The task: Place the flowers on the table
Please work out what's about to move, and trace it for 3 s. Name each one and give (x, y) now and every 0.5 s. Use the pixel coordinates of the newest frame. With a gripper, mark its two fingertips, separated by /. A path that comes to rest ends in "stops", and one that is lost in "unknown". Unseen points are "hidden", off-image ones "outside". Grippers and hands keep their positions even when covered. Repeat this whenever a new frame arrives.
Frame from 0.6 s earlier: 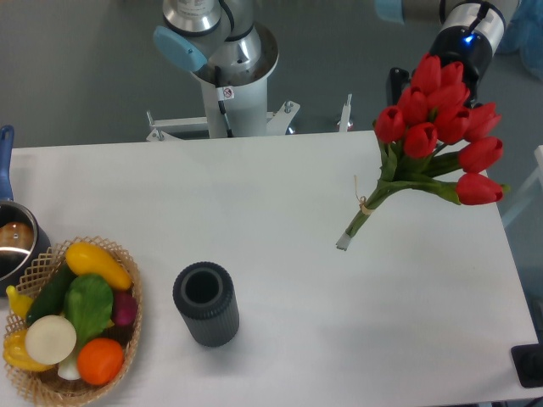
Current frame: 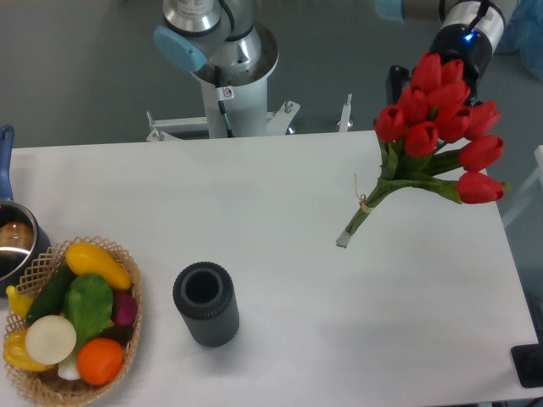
red tulip bouquet: (431, 144) (425, 150) (413, 171) (377, 244) (349, 302) stops
gripper: (423, 155)/(399, 145) (418, 155)/(394, 145) (412, 163)/(388, 156) (397, 193)/(373, 187) (383, 227)/(364, 220) (392, 231)/(368, 220) (415, 229)/(367, 213)

